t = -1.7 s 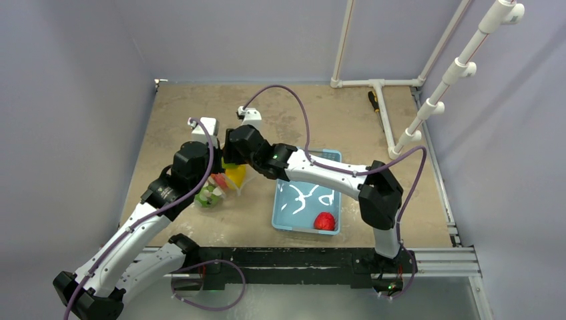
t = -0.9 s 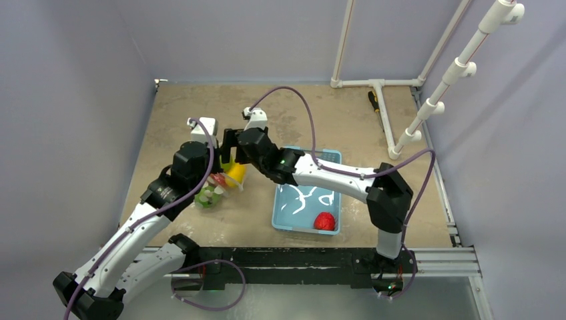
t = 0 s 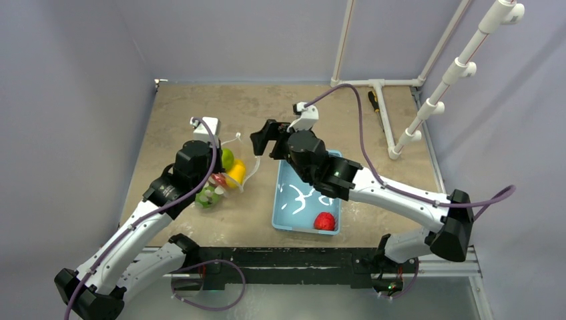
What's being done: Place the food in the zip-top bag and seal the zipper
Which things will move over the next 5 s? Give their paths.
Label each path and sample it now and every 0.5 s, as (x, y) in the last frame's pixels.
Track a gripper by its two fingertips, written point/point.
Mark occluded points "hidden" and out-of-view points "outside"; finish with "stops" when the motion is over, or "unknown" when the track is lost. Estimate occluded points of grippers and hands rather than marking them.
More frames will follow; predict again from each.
blue plastic basket: (307, 190) (307, 190) (307, 190) (307, 190) (307, 190) (305, 190) (296, 190) stops
red strawberry: (325, 222) (325, 222) (325, 222) (325, 222) (325, 222) (322, 222) (304, 224) (297, 224) stops
robot's right gripper: (253, 135)/(277, 135) (273, 154)/(297, 157) (288, 192)/(308, 194) (296, 207)/(315, 208) (297, 213)/(316, 214) (282, 205)/(299, 207) (267, 190)/(283, 191) (267, 181)/(285, 183) (280, 195)/(300, 194) (285, 209)/(305, 206) (284, 218)/(305, 212)

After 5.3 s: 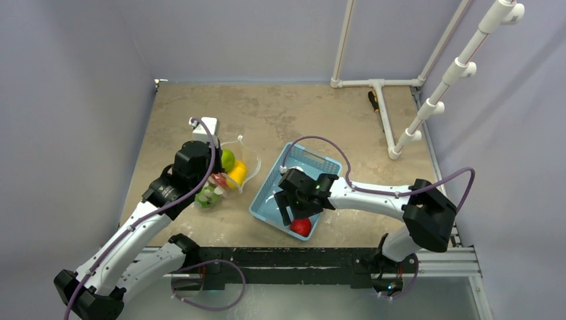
blue plastic basket: (296, 191) (297, 195) (297, 197) (297, 197) (297, 197) (296, 198) (295, 196) (293, 187) (292, 179) stops
red strawberry: (301, 226) (302, 229) (302, 232) (302, 232) (303, 232) (303, 233) (300, 230) (299, 220) (301, 210) (301, 208) hidden
robot's right gripper: (285, 223)/(305, 215) (292, 223)/(300, 219) (286, 219)/(302, 213) (286, 221)/(306, 215) (290, 231)/(310, 225) (292, 235)/(311, 229) (291, 231)/(306, 226) (290, 220)/(305, 216) (291, 209)/(307, 207) (294, 202)/(309, 203) (288, 192)/(304, 194)

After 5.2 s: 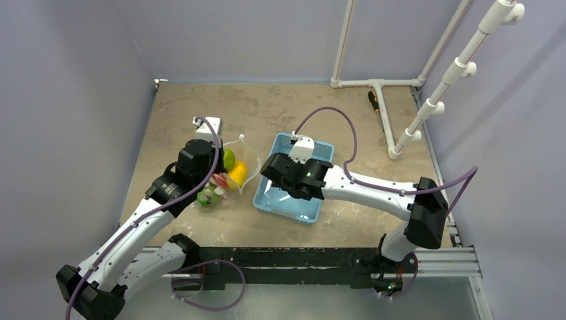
clear zip-top bag: (227, 174) (227, 174) (227, 174) (226, 175) (225, 176) (226, 176) (227, 175) (227, 176) (232, 180) (239, 185) (245, 189)
blue plastic basket: (294, 178) (294, 178) (294, 178) (294, 178) (294, 178) (294, 178) (294, 178) (294, 178) (298, 178) (304, 179) (310, 179)
red strawberry: hidden hidden (245, 156) (232, 163) (225, 175) (223, 178) (224, 178) (226, 179) (231, 182) (237, 186) (242, 189)
green round fruit: (227, 160) (227, 160) (227, 160) (226, 156) (226, 157) (225, 158) (226, 159) (229, 162) (236, 168) (246, 175) (255, 181)
yellow mango: (237, 174) (237, 174) (237, 174) (236, 175) (236, 176) (237, 176) (238, 175) (240, 177) (244, 185) (249, 193) (253, 202)
green grape bunch: (207, 195) (207, 195) (207, 195) (207, 195) (206, 195) (206, 195) (206, 195) (206, 196) (210, 194) (216, 191) (221, 188)
watermelon slice: (220, 181) (220, 181) (220, 181) (219, 182) (217, 183) (217, 183) (219, 183) (221, 185) (223, 188) (226, 192) (228, 195)
robot's left gripper: (223, 150)/(223, 150) (223, 150)/(223, 150) (223, 150)/(223, 150) (222, 150)/(222, 150) (220, 151)/(220, 151) (220, 150)/(220, 150) (222, 151)/(222, 151) (224, 152)/(224, 152) (232, 154)/(232, 154) (246, 160)/(246, 160) (253, 166)/(253, 166)
robot's right gripper: (279, 177)/(295, 180) (262, 153)/(278, 156) (240, 152)/(256, 153) (223, 165)/(237, 164) (220, 172)/(242, 169) (227, 161)/(250, 159) (265, 164)/(285, 166) (296, 166)/(311, 170) (318, 166)/(329, 171) (335, 155)/(344, 161) (311, 129)/(323, 128)

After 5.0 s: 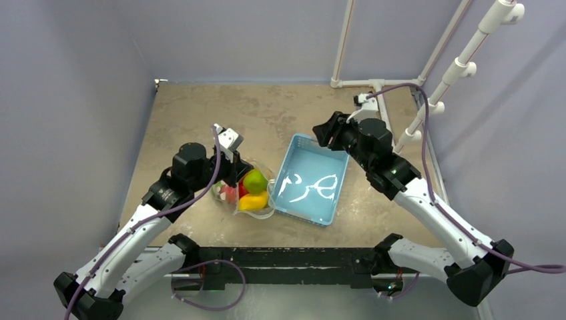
clear zip-top bag: (245, 189) (246, 190) (248, 193) (250, 199) (252, 200) (253, 201) (253, 202) (244, 205) (239, 208) (238, 212) (253, 226)
red strawberry: (242, 189) (244, 190) (241, 195) (236, 202) (238, 203) (239, 205) (239, 207) (230, 212) (226, 216) (224, 221) hidden
green round fruit: (255, 181) (257, 182) (256, 187) (255, 194) (256, 194) (256, 195) (256, 196) (247, 200) (240, 203) (235, 207) (246, 219)
yellow mango: (253, 202) (254, 203) (254, 207) (254, 214) (256, 215) (256, 217) (257, 218) (246, 221) (238, 224) (235, 227) (254, 240)
green grape bunch: (221, 188) (222, 189) (226, 190) (231, 191) (234, 191) (234, 193) (234, 194) hidden hidden hidden hidden
bright orange fruit: hidden hidden hidden (247, 182) (249, 181) (249, 183) (248, 184) (247, 191) (248, 198) (250, 205) (267, 214)
yellow-orange oval fruit: hidden hidden (268, 189) (271, 195) (273, 195) (274, 196) (273, 200) (268, 208) (265, 213) (263, 215) (280, 219)
yellow bell pepper: hidden hidden hidden hidden (274, 183) (274, 183) (275, 186) hidden hidden (277, 208) (294, 211)
red apple: hidden hidden hidden hidden hidden hidden hidden (252, 217) (252, 221) (251, 228) (276, 239)
robot's left gripper: (253, 165)/(253, 165) (257, 169)/(257, 169) (256, 171)/(256, 171) (251, 169)/(251, 169) (251, 169)/(251, 169) (252, 169)/(252, 169) (251, 171)/(251, 171) (241, 171)/(241, 172) (218, 165)/(233, 177) (227, 164)/(240, 185) (249, 175)/(253, 199)
robot's right gripper: (314, 128)/(326, 128) (284, 157)/(296, 143) (287, 171)/(294, 151) (280, 197)/(281, 178) (274, 205)/(275, 190) (267, 203)/(269, 188) (267, 197)/(268, 192) (262, 194)/(262, 194) (251, 191)/(251, 191) (250, 194)/(250, 194) (256, 200)/(256, 200)

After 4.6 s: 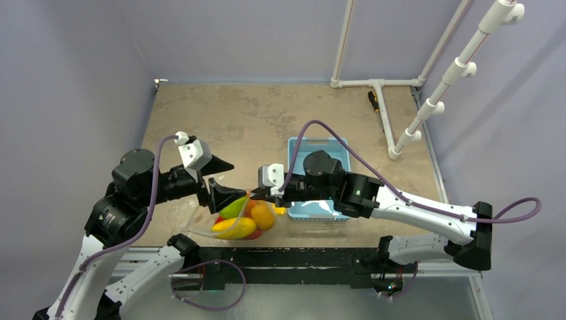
clear zip-top bag: (237, 213) (254, 228) (245, 216) (244, 207) (243, 208) (241, 210) (242, 211) (242, 211) (244, 211) (245, 212) (248, 213)
green round fruit: (233, 208) (247, 220) (241, 201) (240, 194) (237, 197) (235, 200) (235, 200) (235, 200) (236, 200) (237, 201) (241, 201)
yellow mango: (233, 228) (257, 241) (241, 230) (238, 222) (235, 220) (232, 220) (232, 221) (232, 222) stops
bright orange fruit: (251, 207) (268, 214) (258, 203) (258, 197) (256, 197) (255, 198) stops
yellow-orange oval fruit: (263, 216) (282, 219) (272, 215) (270, 207) (269, 206) (268, 208) (268, 208) (269, 209) stops
yellow bell pepper: (277, 208) (295, 210) (288, 208) (289, 199) (287, 201) (286, 206) (288, 207) (291, 208) (293, 208) (295, 209) (297, 210)
red apple: (251, 230) (278, 239) (263, 233) (262, 224) (260, 224) (257, 227) (258, 228) (258, 229) (260, 229) stops
robot's left gripper: (236, 169)/(246, 191) (253, 176)/(256, 201) (256, 183)/(257, 208) (254, 183)/(257, 206) (253, 189)/(253, 189) (253, 190)/(253, 190) (253, 190)/(253, 190) (253, 191)/(253, 191) (253, 193)/(253, 193) stops
robot's right gripper: (250, 196)/(250, 196) (257, 199)/(257, 199) (256, 192)/(256, 192) (251, 183)/(251, 183) (249, 180)/(249, 180) (252, 183)/(254, 175) (259, 193)/(264, 172) (251, 188)/(254, 175) (247, 186)/(248, 178) (242, 185)/(243, 181) (244, 185)/(244, 185)

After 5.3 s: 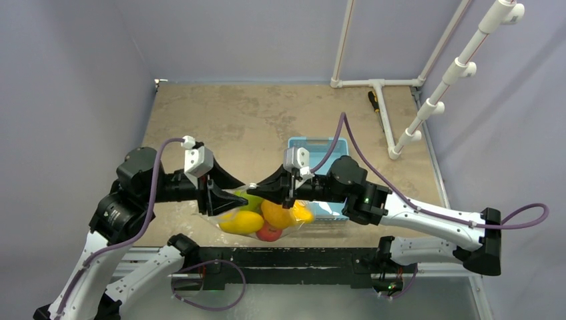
clear zip-top bag: (255, 215) (260, 222) (260, 223) (259, 224) (259, 224) (261, 223) (264, 219) (264, 210) (260, 198) (260, 187) (261, 181)
green round fruit: (248, 202) (251, 211) (251, 214) (249, 213) (248, 213) (251, 211) (255, 206) (256, 199) (252, 190) (250, 180) (253, 171)
yellow mango: (241, 222) (245, 232) (245, 233) (244, 234) (244, 235) (246, 233) (248, 226) (248, 219) (247, 212) (251, 202) (258, 192)
bright orange fruit: hidden hidden hidden hidden hidden hidden hidden (277, 202) (273, 189) (271, 178) (276, 169)
yellow-orange oval fruit: (277, 213) (280, 221) (280, 223) (280, 224) (279, 224) (280, 223) (283, 219) (284, 210) (281, 197) (282, 184) (286, 175)
yellow bell pepper: (302, 214) (304, 221) (304, 222) (303, 222) (303, 223) (305, 224) (308, 221) (307, 214) (301, 200) (298, 188) hidden
red apple: (269, 232) (272, 239) (272, 240) (272, 241) (272, 242) (273, 241) (275, 236) (274, 229) (272, 219) (273, 208) (276, 200)
robot's left gripper: (247, 189)/(248, 201) (247, 188)/(247, 203) (252, 192)/(250, 206) (254, 194)/(253, 204) (255, 200)/(254, 201) (253, 199)/(253, 200) (248, 197)/(248, 198) (242, 194)/(242, 194) (234, 191)/(234, 192) (228, 192)/(228, 193) (219, 195)/(220, 196)
robot's right gripper: (248, 191)/(248, 191) (250, 199)/(250, 199) (249, 203)/(249, 203) (248, 204)/(248, 204) (247, 204)/(247, 204) (249, 201)/(249, 201) (254, 193)/(254, 193) (261, 179)/(261, 179) (266, 165)/(266, 165) (276, 149)/(276, 149) (283, 136)/(283, 136)

